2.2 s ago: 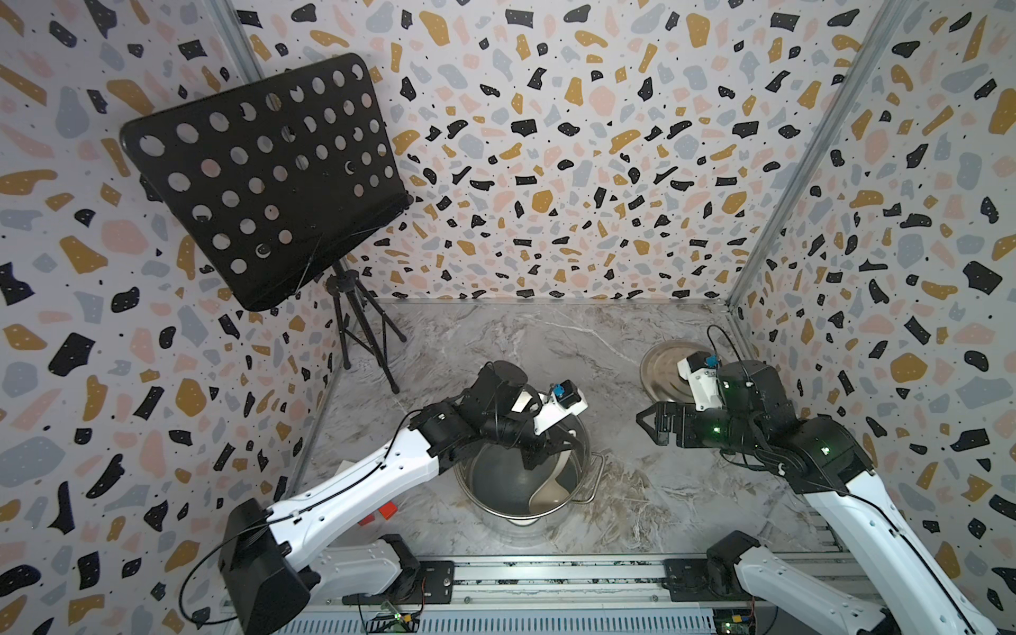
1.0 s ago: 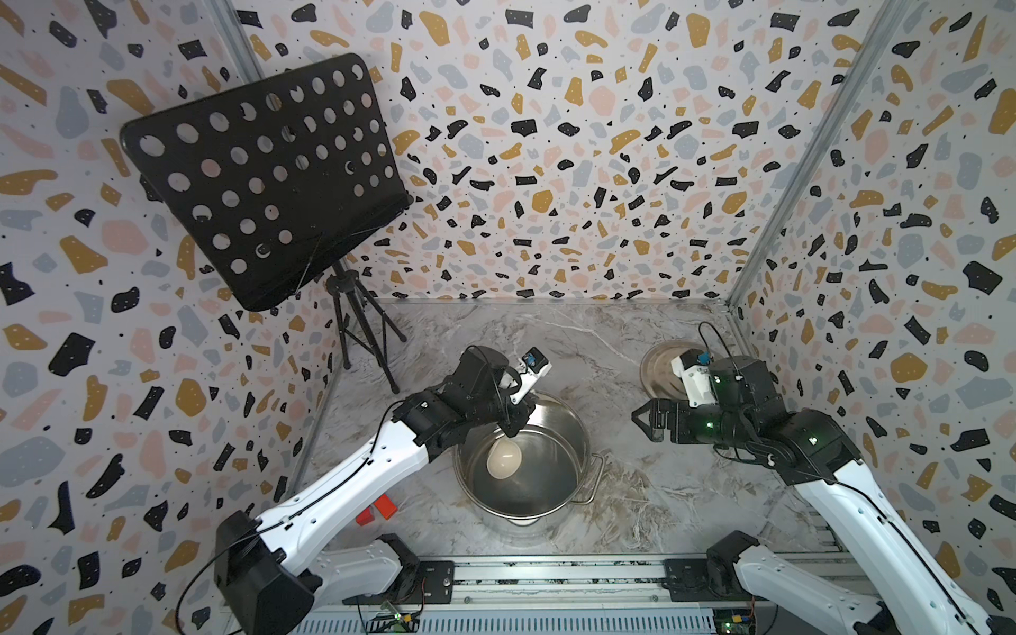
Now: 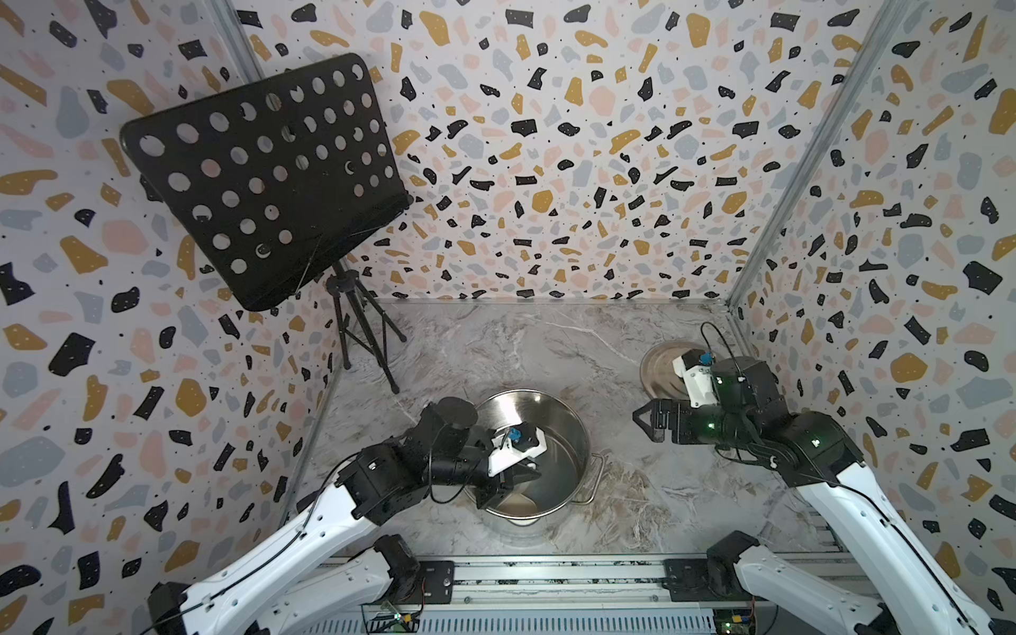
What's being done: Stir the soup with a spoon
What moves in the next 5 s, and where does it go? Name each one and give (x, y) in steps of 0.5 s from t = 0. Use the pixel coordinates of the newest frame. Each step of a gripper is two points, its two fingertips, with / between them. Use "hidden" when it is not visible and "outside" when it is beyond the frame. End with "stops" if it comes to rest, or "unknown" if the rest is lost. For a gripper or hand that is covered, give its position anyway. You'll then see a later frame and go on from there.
cream plastic spoon: (495, 491) (493, 462) (535, 440) (535, 481) (491, 476) (511, 433) (506, 438) (501, 442) (495, 446) (525, 461) (523, 476)
robot's left gripper: (538, 470)/(539, 475) (511, 417)/(514, 420) (566, 406)/(568, 409) (569, 461)/(569, 465) (517, 444)/(519, 448) (541, 401)/(543, 404) (579, 439)/(580, 443) (527, 461)/(528, 465) (525, 412)/(528, 416) (583, 418)/(585, 422) (548, 472)/(549, 477)

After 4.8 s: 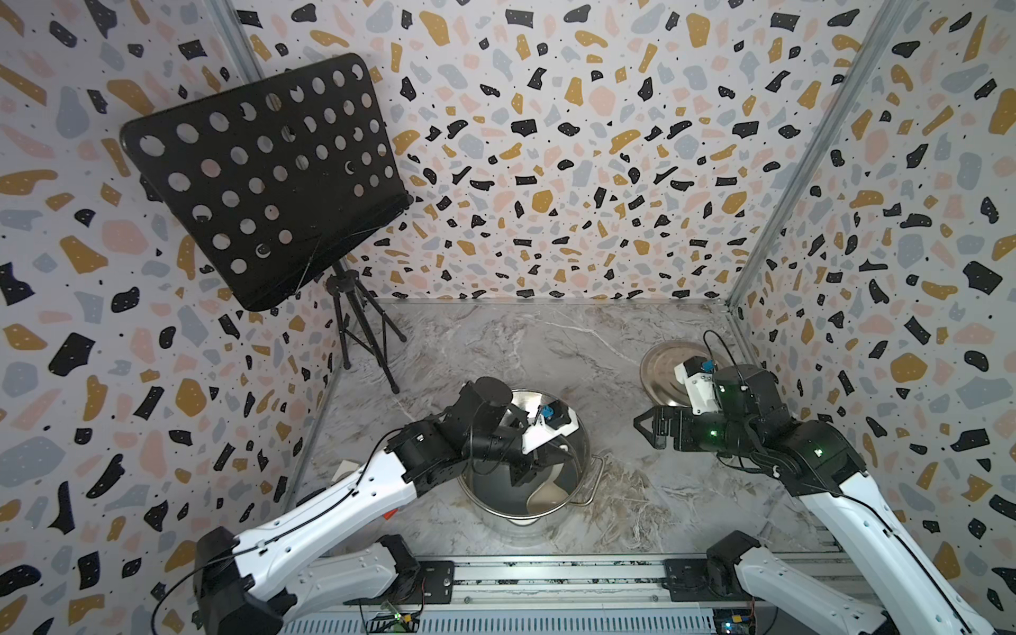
cream plastic spoon: (543, 470) (494, 486) (491, 446) (537, 442) (519, 479) (495, 466) (502, 448) (518, 421) (537, 372) (561, 361) (584, 359)
robot's left gripper: (570, 454)/(571, 458) (522, 462)/(524, 466) (520, 415)/(523, 418) (578, 413)/(579, 417) (546, 477)/(547, 481) (508, 455)/(510, 459) (535, 416)/(537, 420) (544, 422)/(544, 427) (549, 417)/(549, 421) (563, 419)/(562, 422) (525, 373)/(547, 426)
robot's right gripper: (634, 422)/(673, 424) (632, 422)/(670, 424) (631, 422)/(670, 424) (633, 423)/(671, 425) (633, 424)/(671, 426) (630, 423)/(669, 425) (630, 423)/(669, 425) (603, 401)/(630, 409) (559, 368)/(570, 385) (540, 373)/(544, 378) (604, 351)/(605, 352)

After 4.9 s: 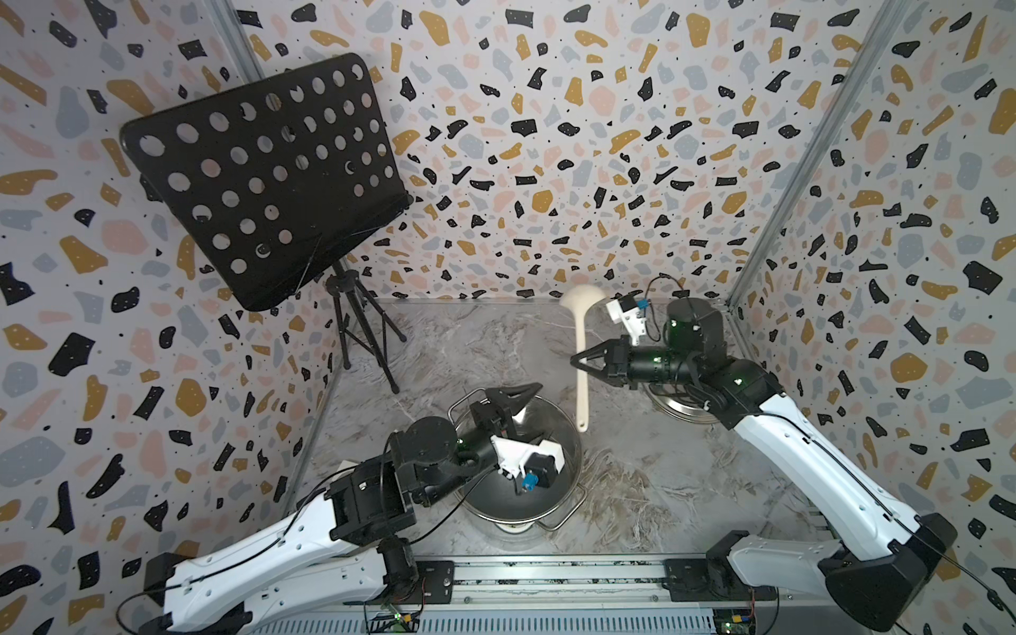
cream plastic spoon: (581, 352) (596, 387) (611, 421) (615, 422) stops
robot's left gripper: (541, 387)/(551, 427) (436, 363)/(485, 384) (385, 383)/(436, 379) (346, 398)/(395, 383) (361, 410)/(407, 398) (392, 392)/(434, 388) (406, 402)/(446, 403) (407, 397)/(447, 397) stops
robot's right gripper: (573, 359)/(575, 360) (617, 414)/(619, 415) (605, 431)/(607, 432) (607, 433)/(611, 434) (620, 423)/(644, 425) (663, 375)/(705, 373) (663, 401)/(703, 398) (663, 399)/(703, 397) stops

